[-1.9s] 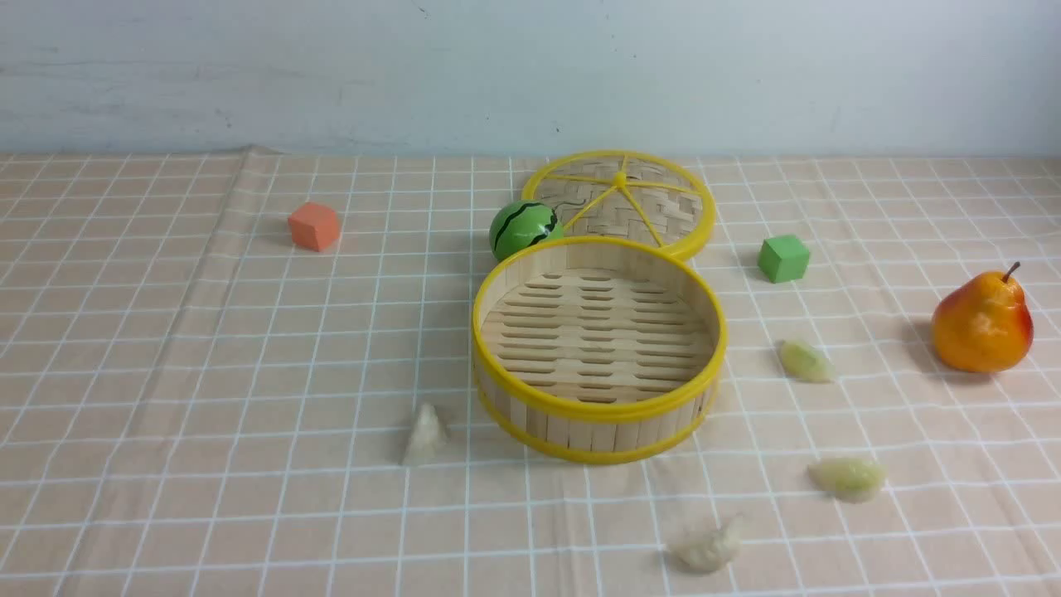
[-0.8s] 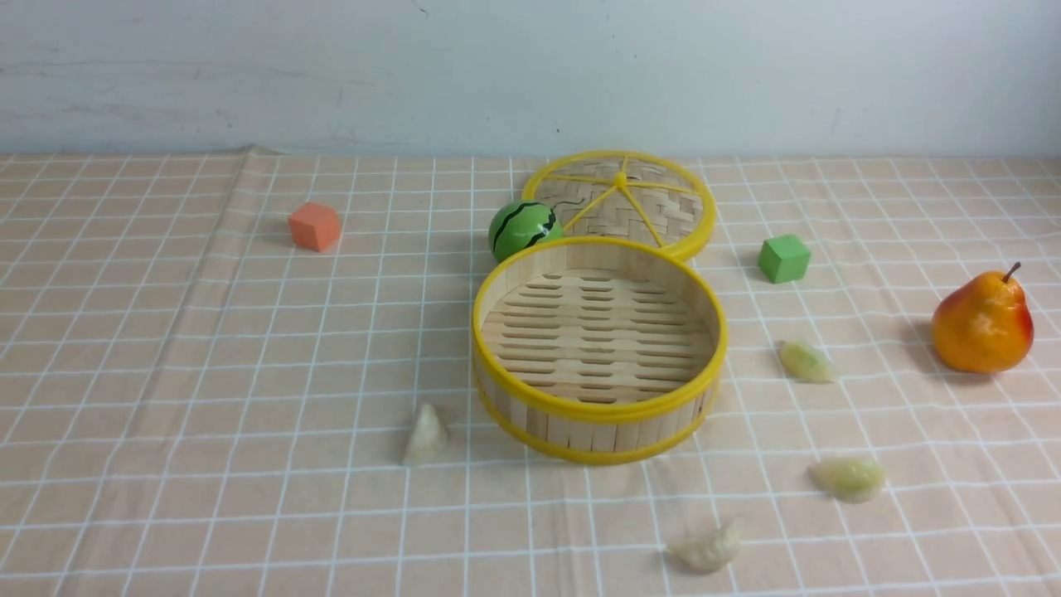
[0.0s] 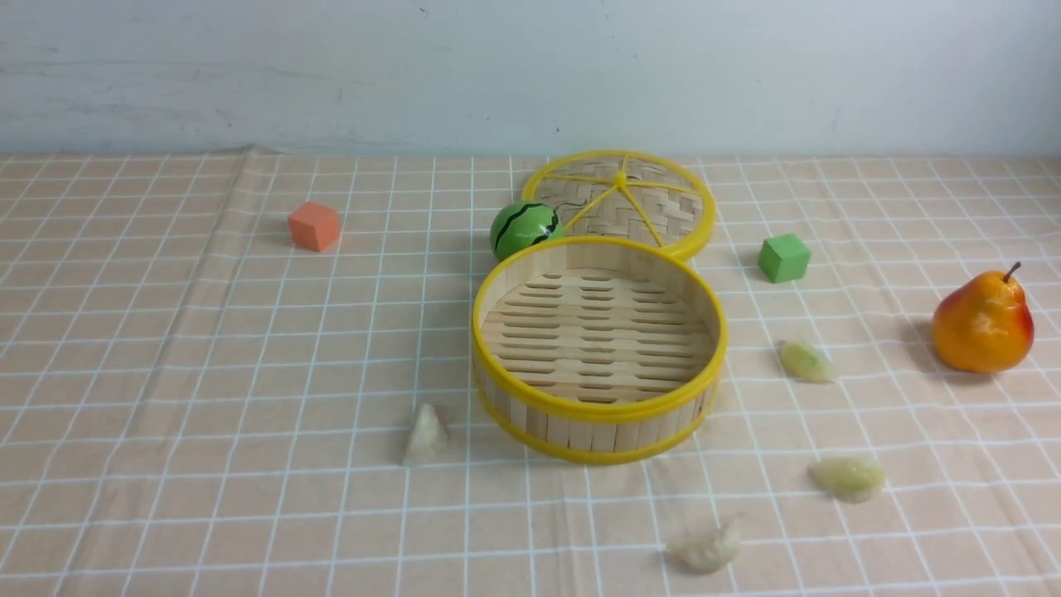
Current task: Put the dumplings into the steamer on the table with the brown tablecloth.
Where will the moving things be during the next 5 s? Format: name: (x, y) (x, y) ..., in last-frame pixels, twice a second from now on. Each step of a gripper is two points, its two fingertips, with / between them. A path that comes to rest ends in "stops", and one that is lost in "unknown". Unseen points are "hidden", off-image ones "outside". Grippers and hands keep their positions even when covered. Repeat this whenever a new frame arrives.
white dumpling: (426, 434) (426, 434) (426, 434) (426, 434) (426, 434) (418, 436) (539, 265) (541, 304) (542, 335) stops
robot's left gripper: outside outside/(69, 586) outside/(4, 436) (139, 421)/(139, 421) (361, 408)/(421, 427) (403, 435)/(435, 446) (524, 266)/(555, 274) (543, 337)/(570, 345) (482, 240)/(544, 255) outside (313, 156)/(401, 170)
robot's right gripper: outside outside outside (960, 584)/(961, 583) outside outside outside outside (878, 587)/(892, 579) (727, 534)/(792, 518) (701, 582)/(716, 510)

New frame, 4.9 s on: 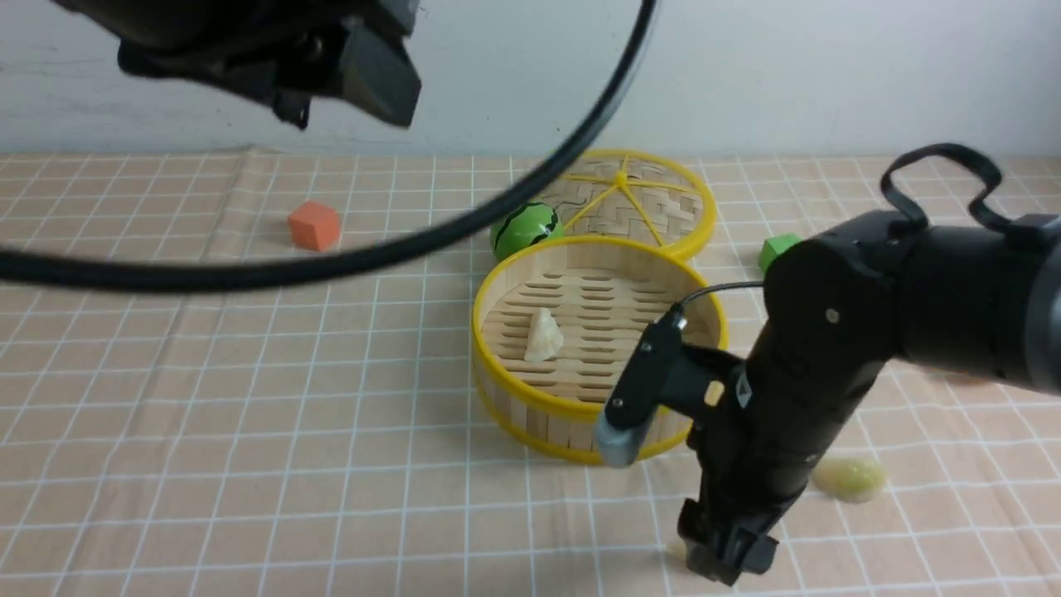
white dumpling: (708, 547) (712, 546) (724, 555) (741, 570) hidden hidden (652, 328) (599, 322) stops
robot's left gripper: (311, 98)/(405, 109) (306, 234)/(372, 250) (121, 175)/(149, 181) outside outside/(2, 465) outside/(3, 465) outside outside outside outside outside/(6, 453)
robot's right gripper: (698, 566)/(724, 496) (698, 564)/(701, 539) (669, 425)/(670, 424) (739, 449)/(740, 448) (722, 577)/(769, 541) outside (628, 329)/(657, 314) (586, 327)/(614, 318) (631, 223)/(697, 193) (832, 327)/(886, 311) (776, 378)/(819, 362)

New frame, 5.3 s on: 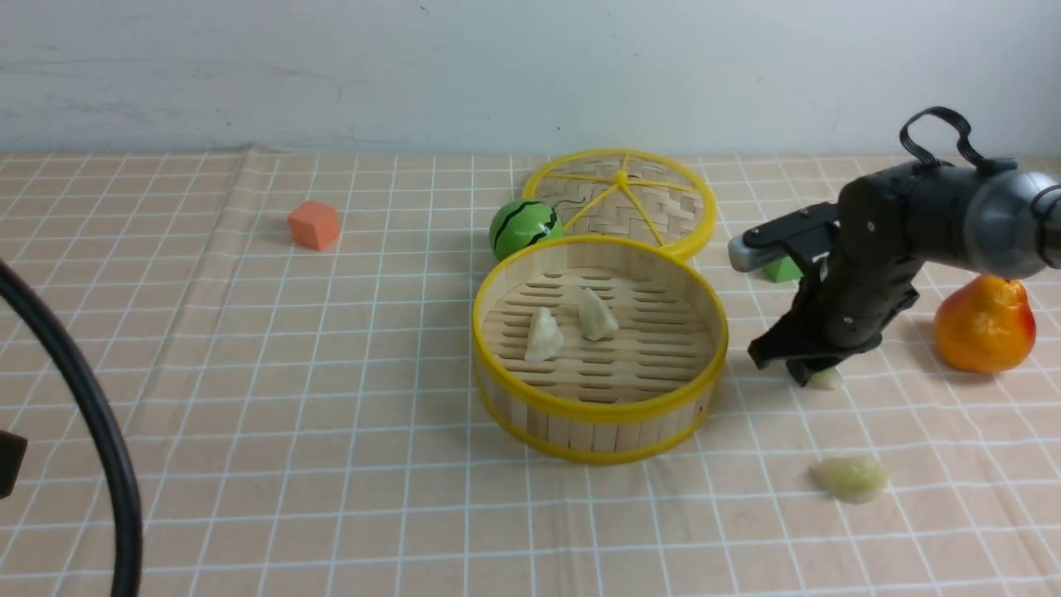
pale green dumpling: (814, 370) (733, 323) (675, 320) (666, 326) (658, 332) stops
pale green dumpling: (849, 479) (849, 479) hidden hidden hidden hidden (847, 466) (767, 438) (632, 390) (577, 371) (575, 370)
robot's left gripper: outside/(8, 461) outside/(20, 440) outside/(21, 440) outside/(22, 441) outside/(27, 445) (2, 436)/(41, 456) (7, 445)/(45, 465) (11, 447)/(51, 469) (9, 448)/(50, 470) outside outside
robot's right gripper: (796, 370)/(817, 361) (690, 270)/(713, 260) (638, 339)/(674, 325) (759, 291)/(815, 249) (842, 510)/(877, 462) (823, 495)/(849, 444) (838, 468)/(866, 439) (795, 393)/(816, 378) (584, 370)/(603, 357) (569, 354)/(618, 326) (690, 223)/(694, 221)

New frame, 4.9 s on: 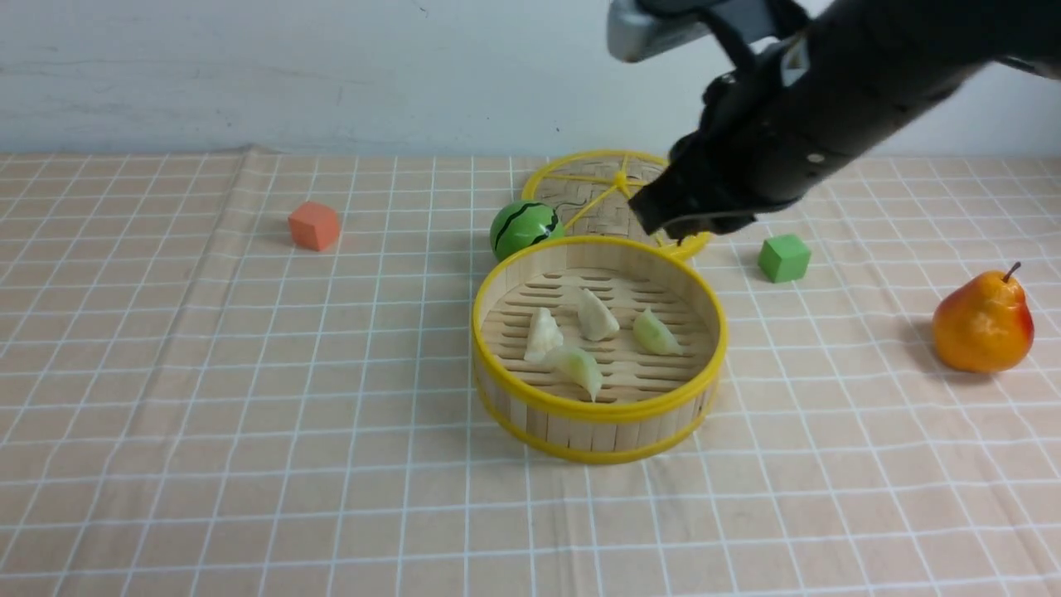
robot's right gripper: (667, 228)/(680, 221) (844, 235)/(844, 235) (974, 212)/(975, 212) (999, 291)/(1000, 290) outside outside stops

